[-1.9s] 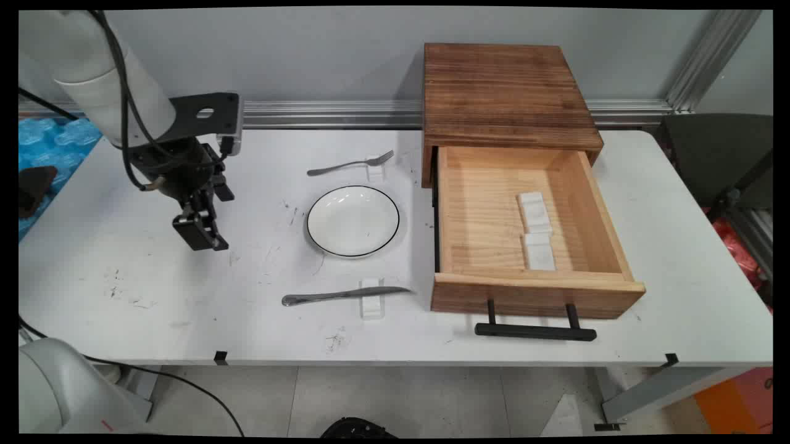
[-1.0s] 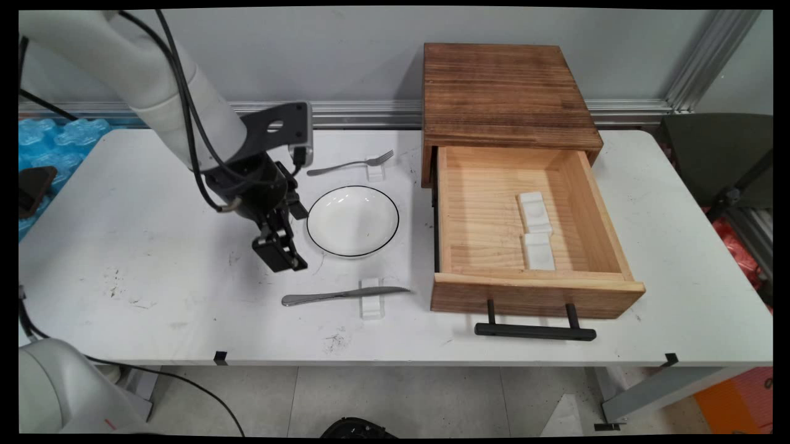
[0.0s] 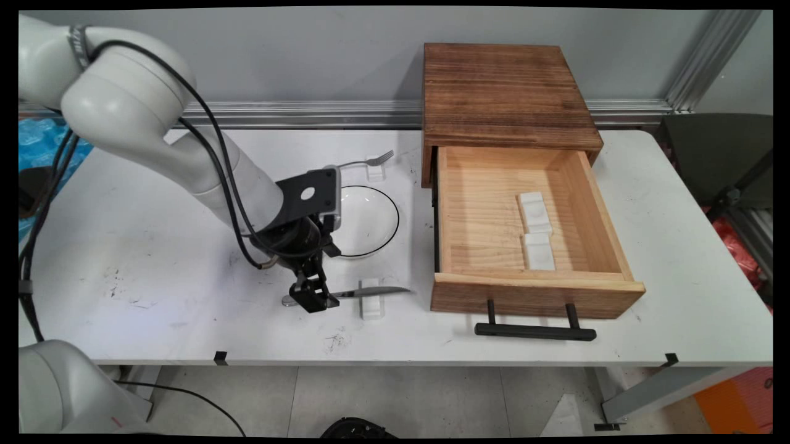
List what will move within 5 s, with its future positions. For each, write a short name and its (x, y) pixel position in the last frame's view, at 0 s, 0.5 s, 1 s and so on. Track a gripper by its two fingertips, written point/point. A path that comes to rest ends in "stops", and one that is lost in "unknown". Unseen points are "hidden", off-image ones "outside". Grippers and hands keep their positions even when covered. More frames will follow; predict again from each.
silver table knife: (346, 295) (346, 295) (346, 295) (346, 295) (346, 295) (345, 294) (343, 290) (340, 283) (334, 267) (327, 248) (329, 219)
black robot gripper: (331, 306)/(336, 253) (332, 310)/(337, 258) (335, 311)/(339, 260) (336, 311)/(339, 262) (336, 309)/(339, 265) (337, 304)/(339, 273) (335, 296)/(338, 278) (333, 287)/(336, 278) (327, 272)/(329, 262) (320, 253)/(323, 243) (323, 224)/(325, 215)

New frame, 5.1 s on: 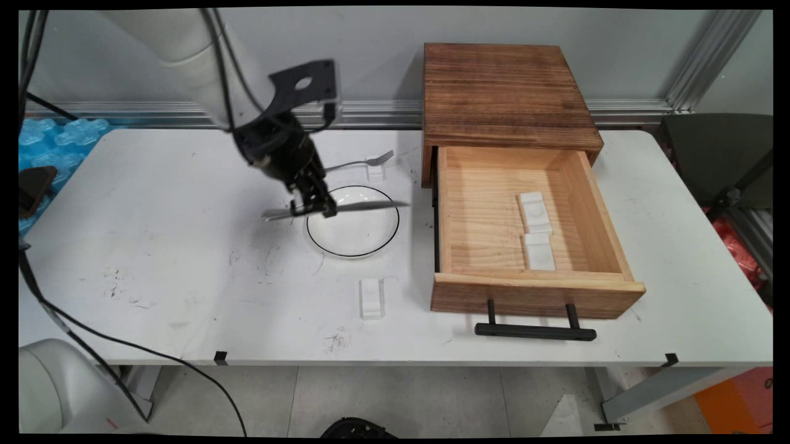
silver table knife: (336, 208) (386, 187) (445, 174) (494, 176) (515, 194) (526, 210) (534, 225) (531, 237) (528, 244) (526, 249) (527, 251)
black robot gripper: (330, 215)/(331, 205) (379, 193)/(379, 184) (437, 180)/(436, 170) (486, 182)/(485, 173) (507, 199)/(506, 190) (517, 215)/(515, 206) (523, 231)/(521, 221) (520, 243)/(519, 233) (517, 250)/(516, 241) (514, 255)/(514, 246) (514, 257)/(513, 248)

